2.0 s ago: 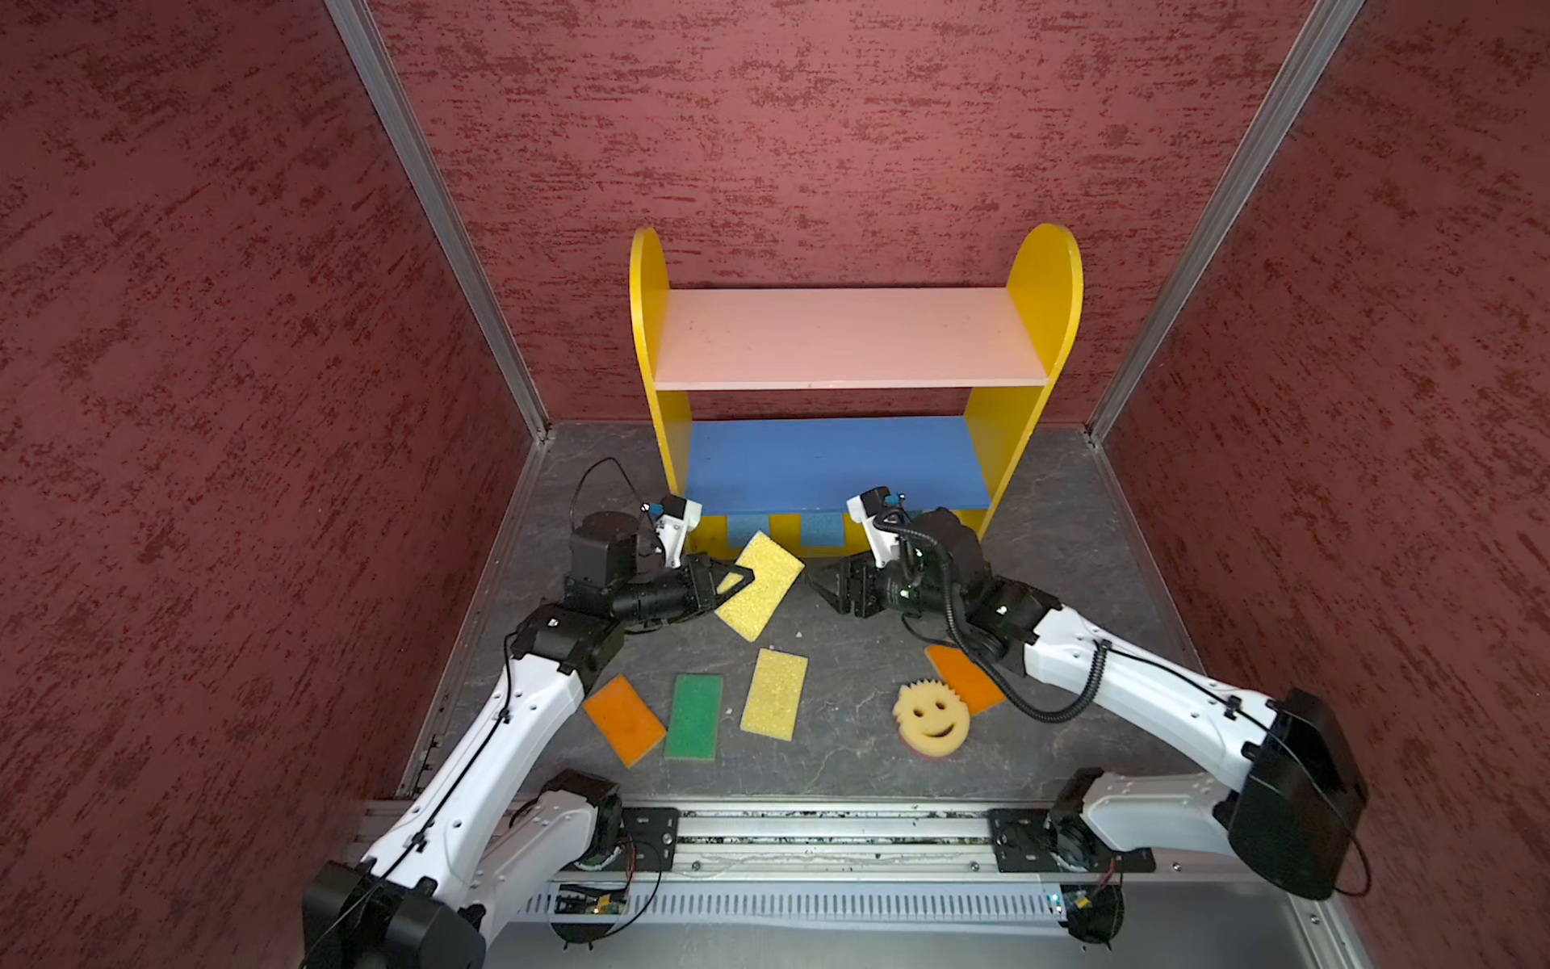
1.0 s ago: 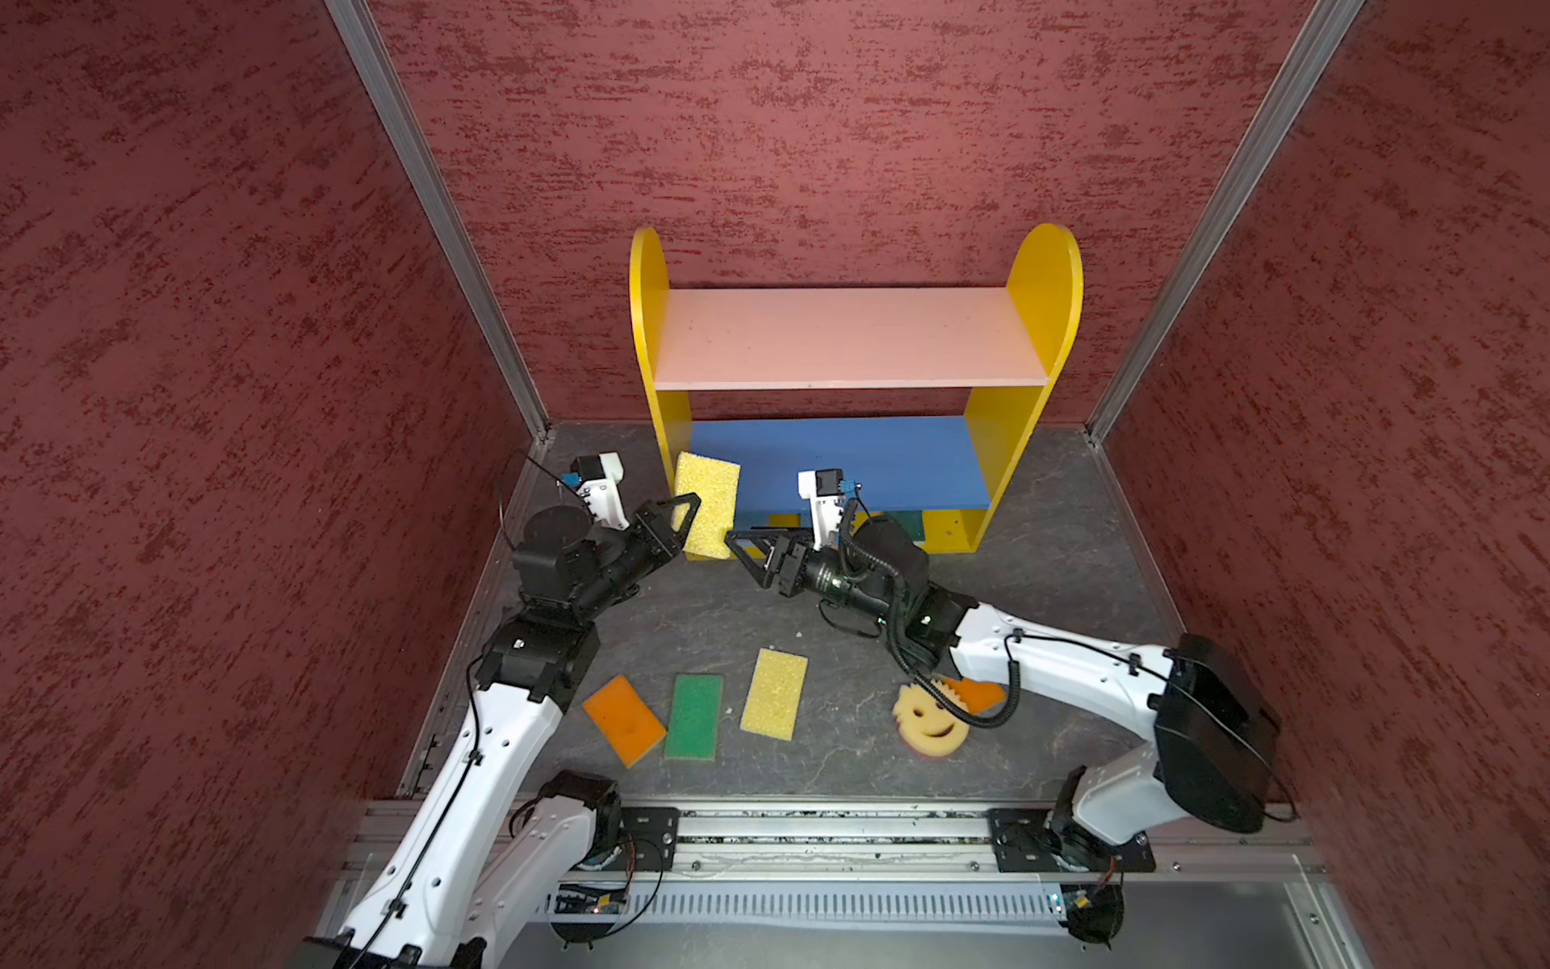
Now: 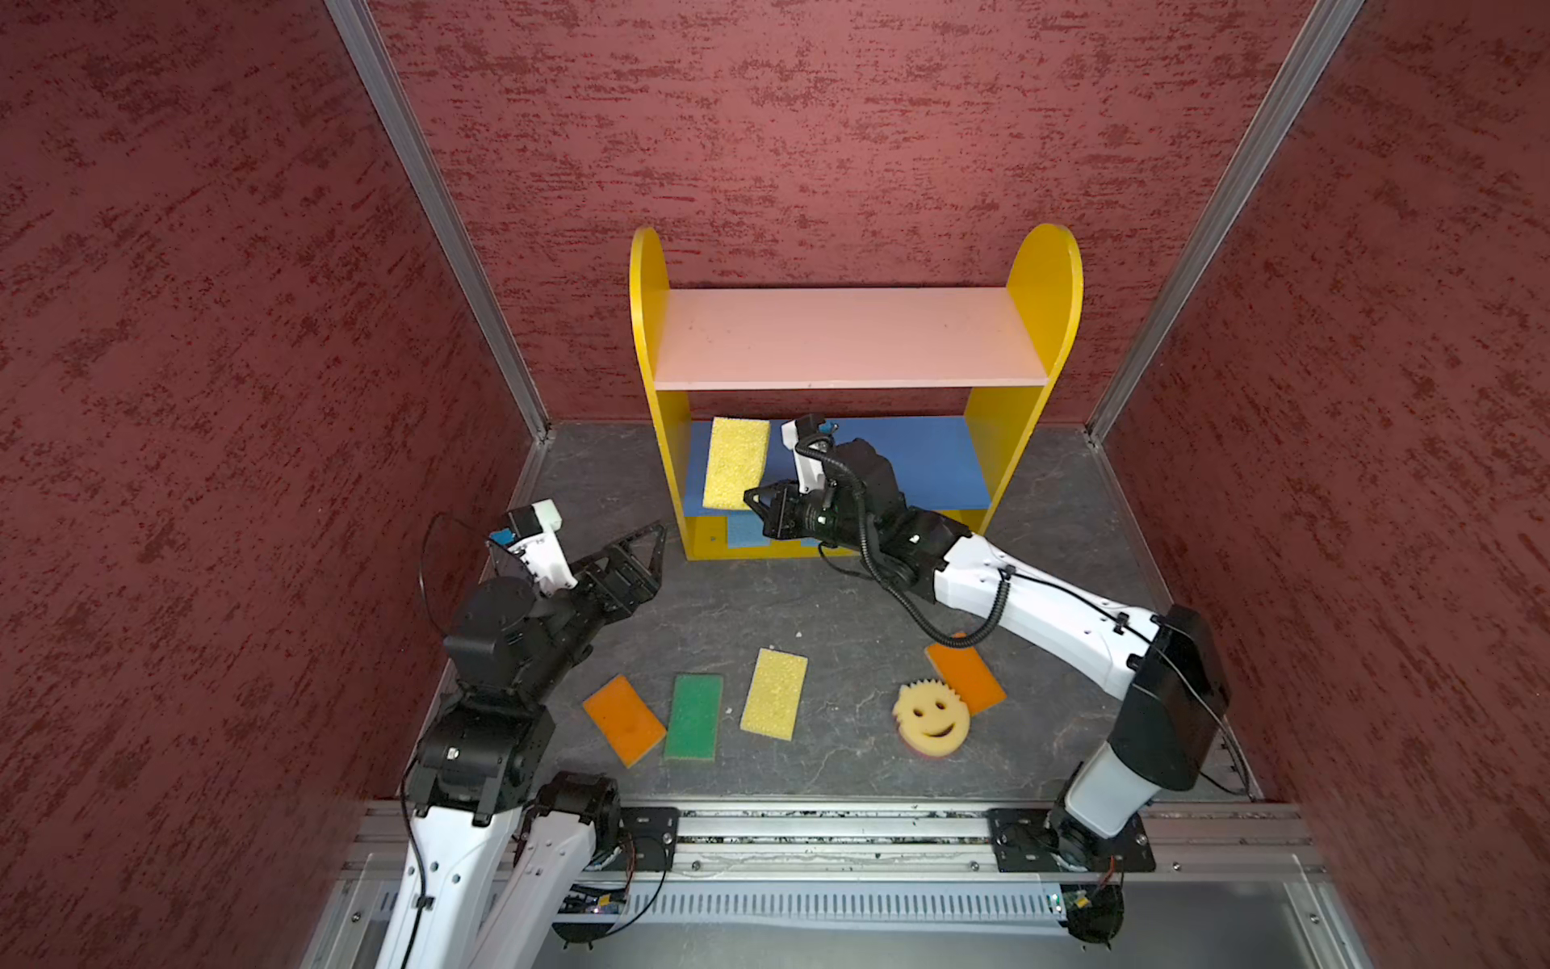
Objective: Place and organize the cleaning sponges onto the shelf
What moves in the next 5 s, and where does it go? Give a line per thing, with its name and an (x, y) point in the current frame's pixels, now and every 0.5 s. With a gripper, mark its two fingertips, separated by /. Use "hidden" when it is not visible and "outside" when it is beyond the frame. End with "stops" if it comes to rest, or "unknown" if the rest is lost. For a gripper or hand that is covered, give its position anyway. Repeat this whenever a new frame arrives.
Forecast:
robot's left gripper: (619, 547)/(662, 526) (613, 590)/(662, 564) (627, 601)/(675, 574) stops
robot's right gripper: (745, 496)/(746, 496) (747, 495)/(747, 494) (753, 482)/(753, 482) (754, 483)/(754, 483) (753, 487)/(753, 487) (751, 488)/(756, 488) (750, 484)/(764, 483) (750, 484)/(767, 480) stops

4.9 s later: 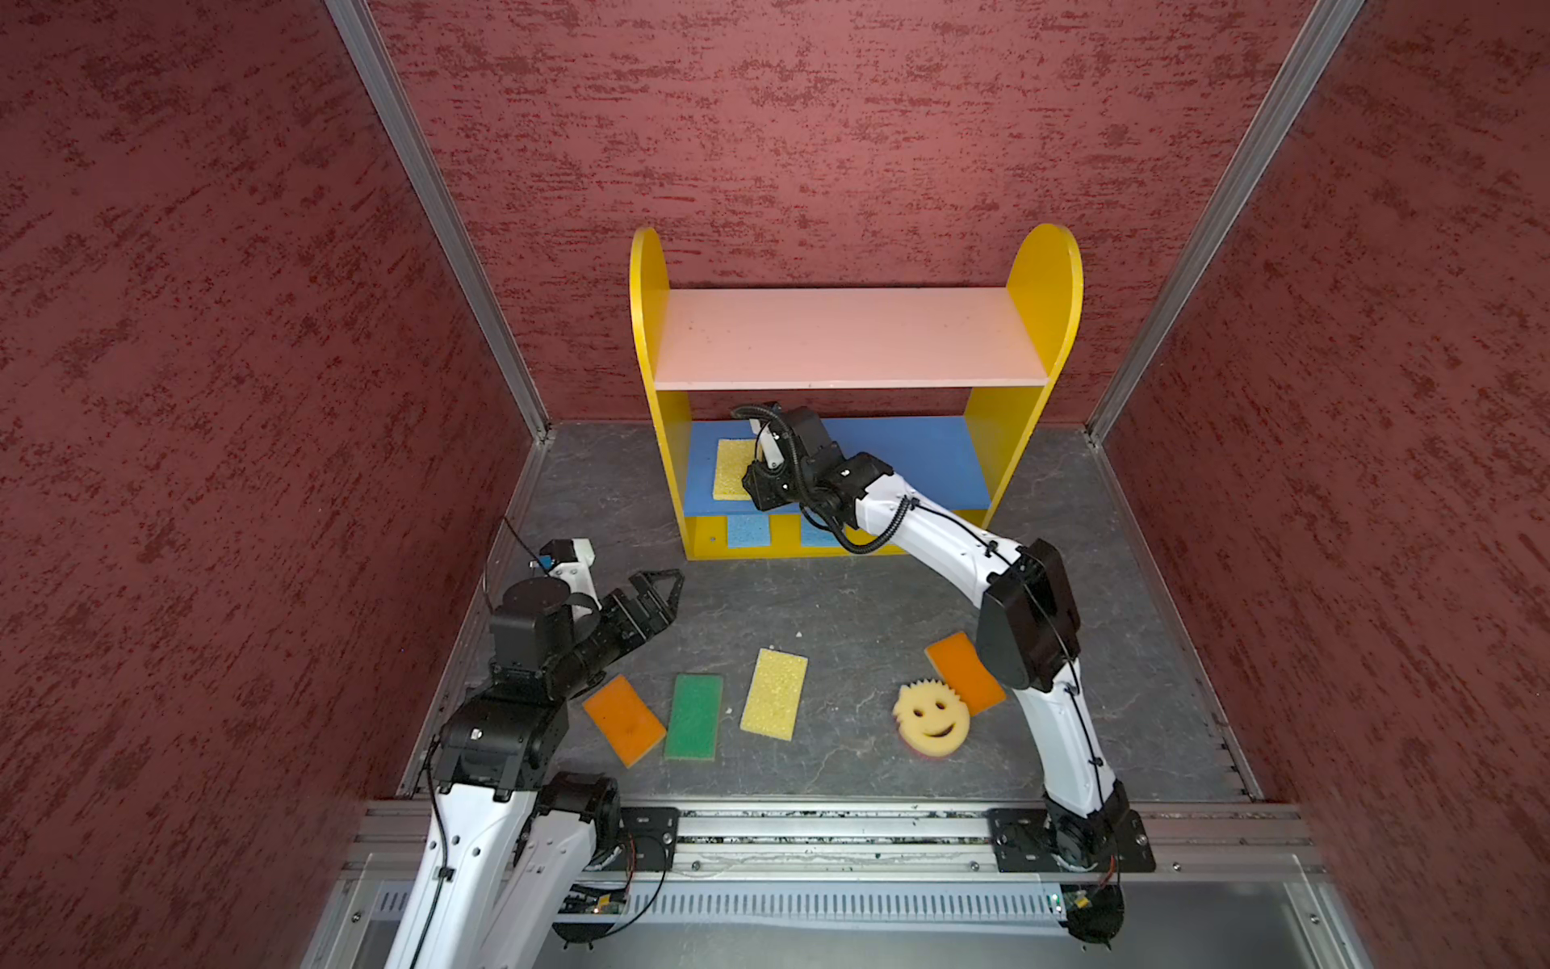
yellow rectangular sponge: (775, 693) (775, 693) (775, 693) (775, 693) (749, 691) (744, 689) (744, 688) (740, 689) stops
robot's left gripper: (636, 605)/(680, 575) (632, 603)/(677, 574) (612, 609)/(660, 576) (617, 600)/(662, 564) (626, 602)/(668, 565) (645, 603)/(686, 565) (675, 613)/(714, 580) (688, 646)/(730, 613) (698, 623)/(741, 590) (695, 617)/(737, 581) (684, 615)/(723, 577)
robot's right gripper: (747, 480)/(766, 474) (754, 487)/(775, 482) (740, 640)/(775, 622) (784, 712)/(822, 702) (762, 704)/(777, 701) (765, 655)/(765, 655) (761, 653)/(788, 645) (768, 697)/(787, 692) (752, 691)/(761, 688) (763, 660)/(763, 660) (749, 656)/(774, 649)

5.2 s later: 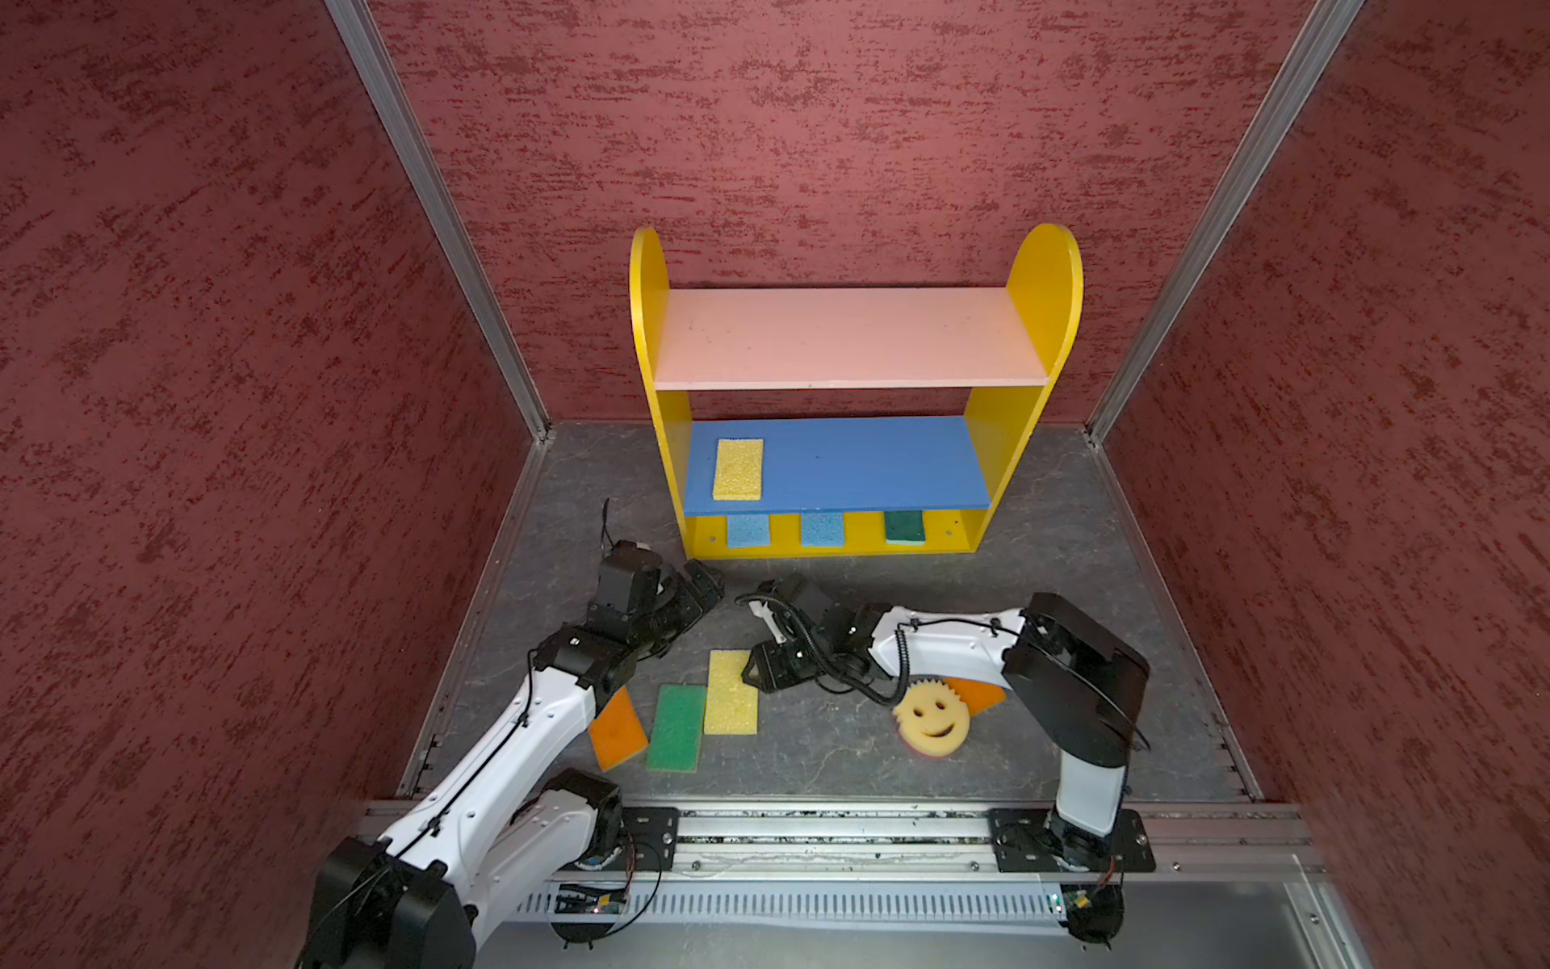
yellow rectangular sponge: (731, 693) (750, 650) (769, 608) (780, 585) (783, 579) (784, 568) (780, 561) (791, 523) (810, 469) stops
robot's left gripper: (684, 615)/(723, 576) (686, 615)/(725, 577) (697, 616)/(738, 582) (740, 599)/(778, 572) (778, 575)/(782, 572) (777, 562)/(778, 561) (777, 555)/(778, 554) (737, 560)/(776, 533) (634, 572)/(673, 534) (636, 587)/(675, 548) (636, 588)/(675, 550)
robot's right gripper: (744, 677)/(765, 670) (747, 674)/(747, 674) (786, 602)/(786, 602) (801, 567)/(801, 567) (801, 564)/(801, 564) (804, 574)/(823, 577) (795, 582)/(800, 586) (798, 545)/(798, 545) (827, 490)/(827, 490) stops

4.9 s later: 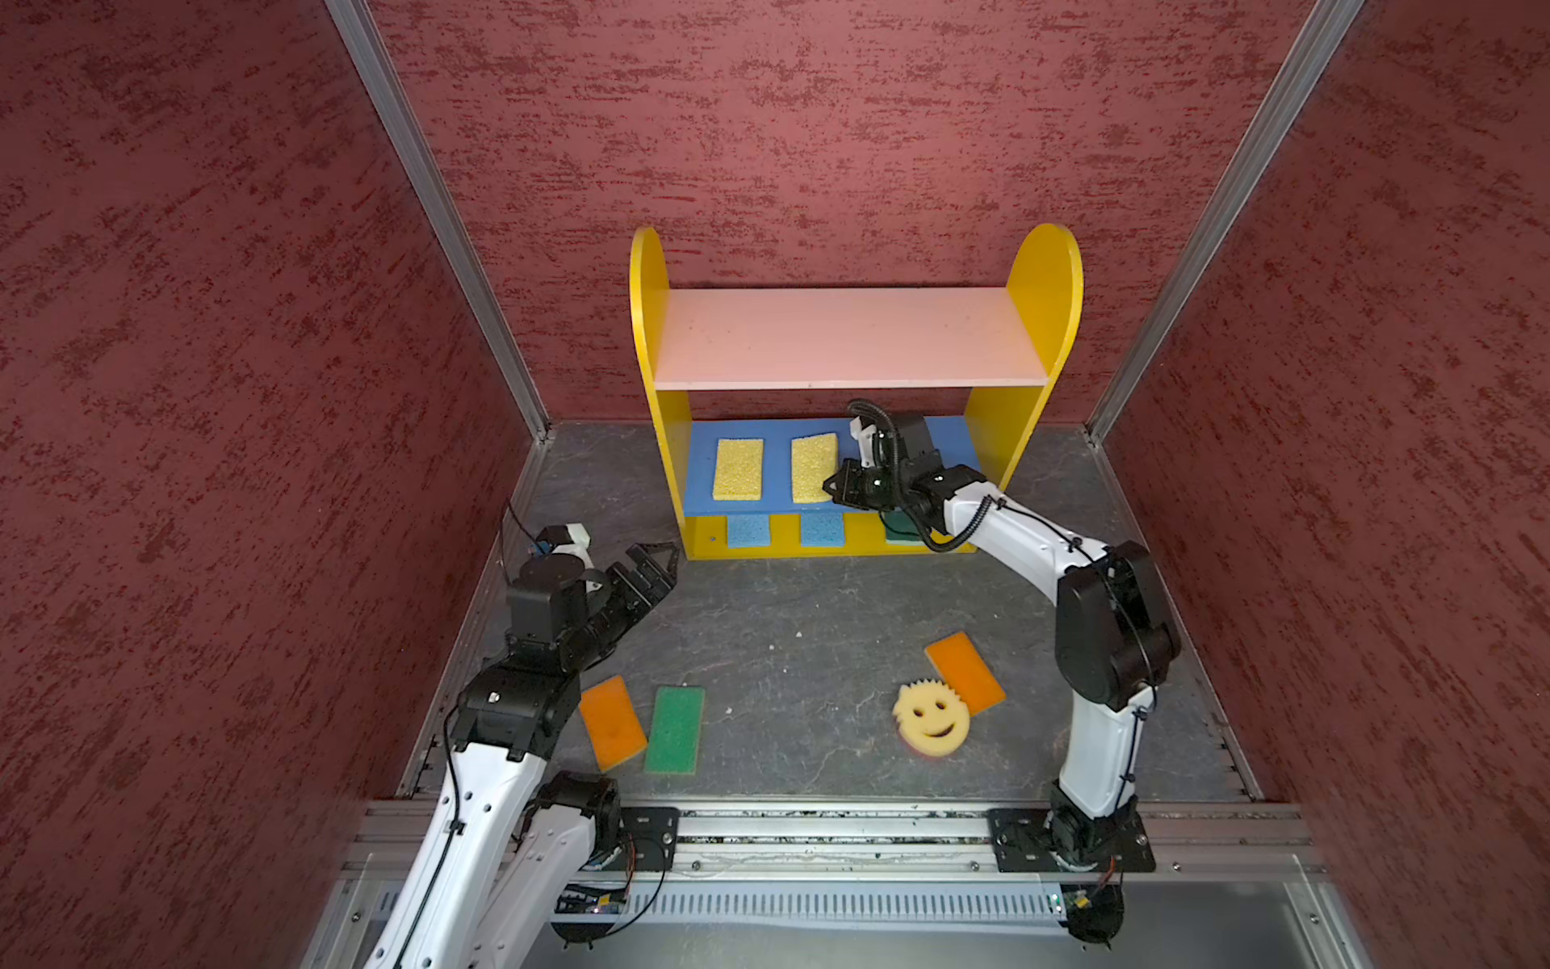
green rectangular sponge: (676, 729) (676, 729) (676, 729) (676, 729) (676, 729) (676, 729) (669, 733) (698, 703) (771, 634) (786, 608) (823, 590)
robot's left gripper: (636, 587)/(675, 548) (640, 591)/(678, 552) (641, 594)/(679, 554) (637, 595)/(677, 556) (616, 614)/(660, 572) (593, 647)/(646, 608) (599, 666)/(652, 628) (616, 651)/(664, 613) (664, 630)/(703, 601) (732, 628)/(777, 612) (802, 598)/(820, 594)
robot's right gripper: (827, 484)/(827, 484) (825, 482)/(837, 484) (825, 477)/(844, 481) (848, 483)/(875, 488) (765, 623)/(800, 610) (699, 740)/(733, 717) (676, 735)/(695, 723) (712, 701)/(712, 701) (786, 622)/(786, 622) (799, 598)/(799, 598) (837, 596)/(837, 596)

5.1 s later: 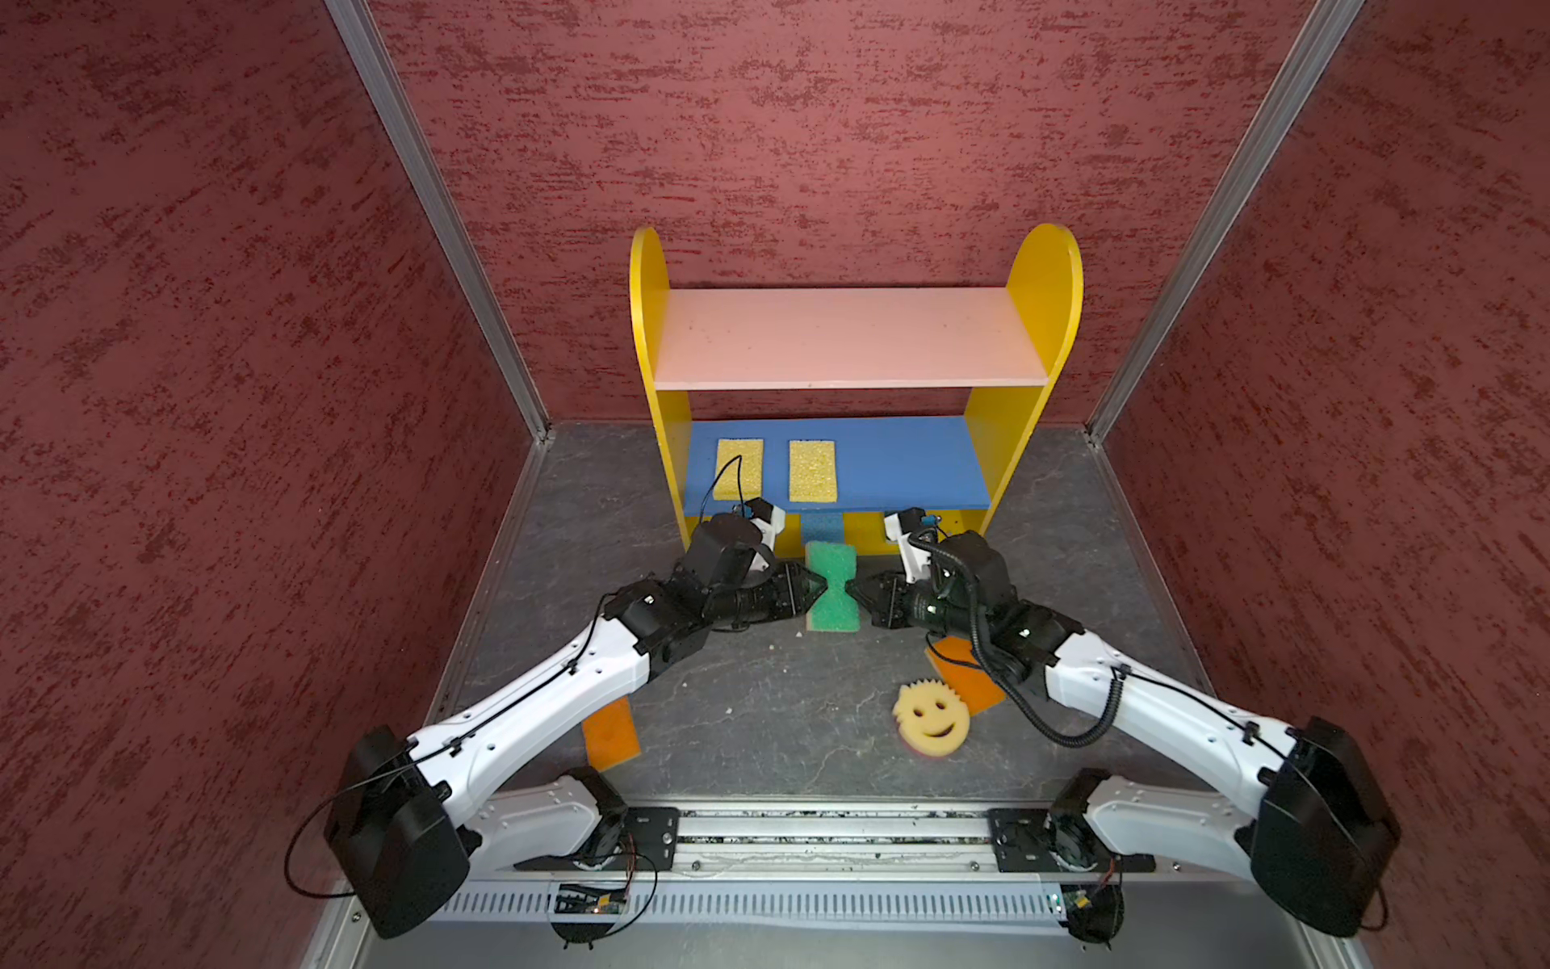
green rectangular sponge: (831, 586) (865, 572) (865, 566) (859, 554) (862, 536) (892, 480) (911, 468) stops
robot's left gripper: (812, 588)/(826, 585) (849, 569)/(851, 569) (848, 564)/(849, 563) (842, 552)/(843, 552) (828, 549)/(845, 544) (748, 539)/(796, 521) (695, 558)/(744, 536) stops
robot's right gripper: (843, 589)/(843, 589) (862, 574)/(881, 574) (880, 589)/(897, 592) (874, 586)/(877, 588) (868, 580)/(868, 580) (912, 509)/(912, 509) (926, 490)/(926, 490) (921, 497)/(921, 497) (922, 486)/(922, 486) (921, 482)/(934, 484) (926, 481)/(941, 484)

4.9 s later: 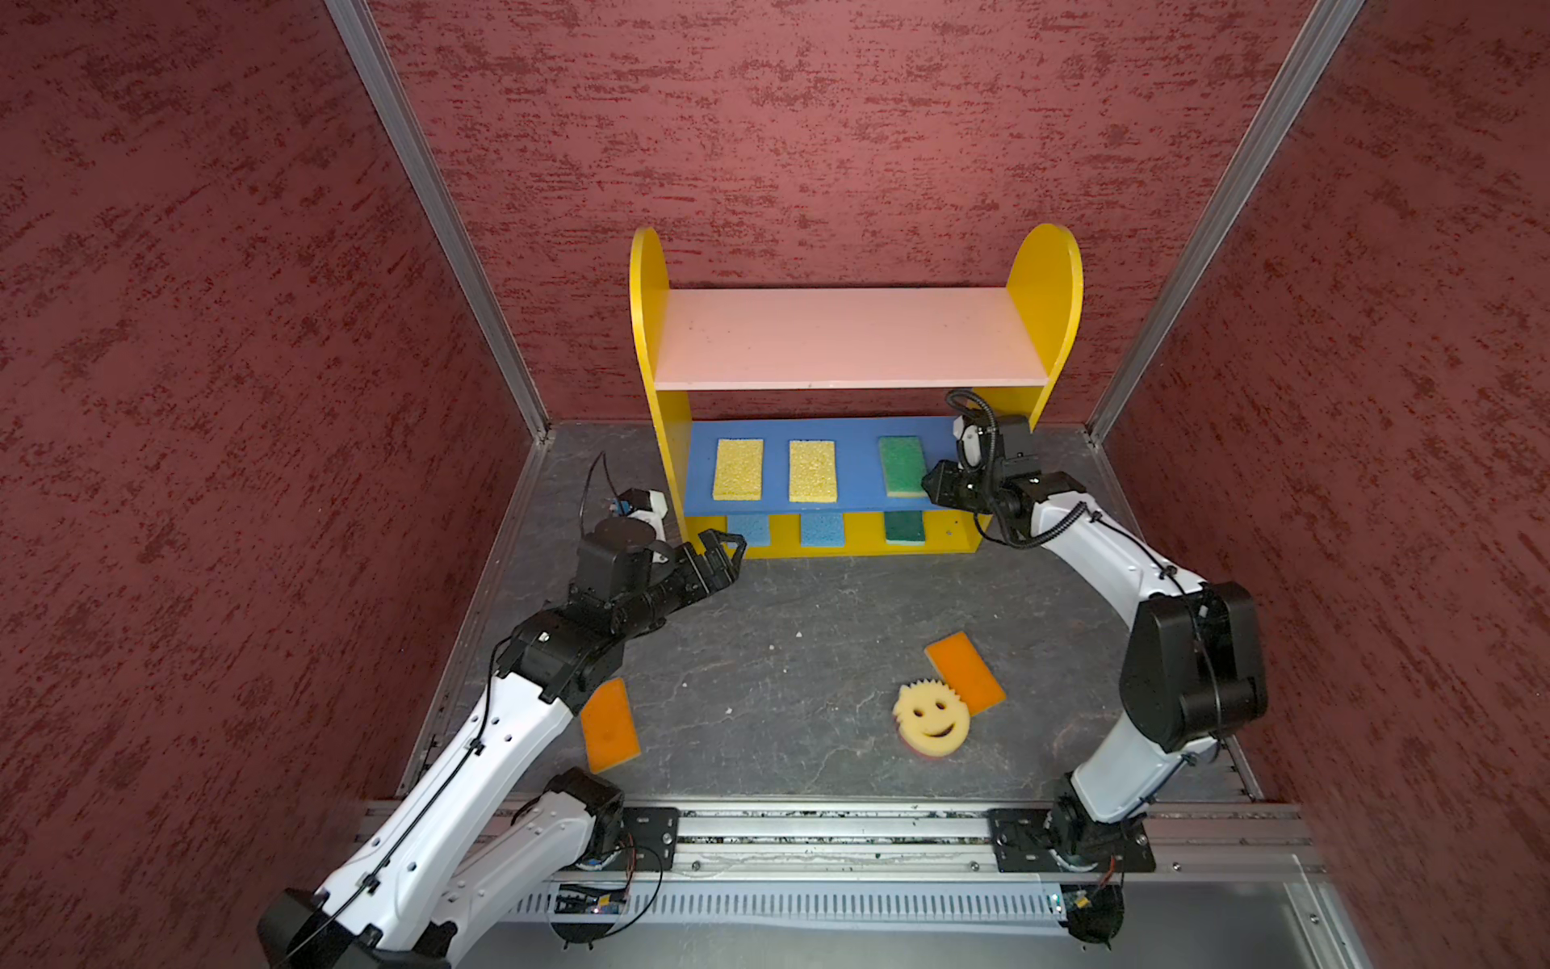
orange rectangular sponge: (608, 724) (608, 724) (608, 724) (608, 724) (606, 725) (607, 714) (638, 648) (668, 583) (708, 514) (727, 363) (741, 279)
robot's left gripper: (692, 565)/(742, 541) (692, 565)/(742, 541) (662, 586)/(714, 553) (600, 620)/(652, 575) (532, 604)/(589, 557) (396, 656)/(453, 602) (406, 655)/(471, 601) (468, 617)/(539, 574) (587, 547)/(657, 530) (634, 423)/(709, 422) (674, 334)/(745, 342)
robot's right gripper: (925, 480)/(940, 483) (931, 470)/(949, 474) (904, 498)/(927, 499) (776, 618)/(801, 608) (630, 710)/(654, 691) (601, 733)/(623, 714) (620, 717)/(620, 717) (695, 585)/(695, 585) (728, 524)/(728, 524) (751, 388)/(751, 388) (769, 297)/(769, 297)

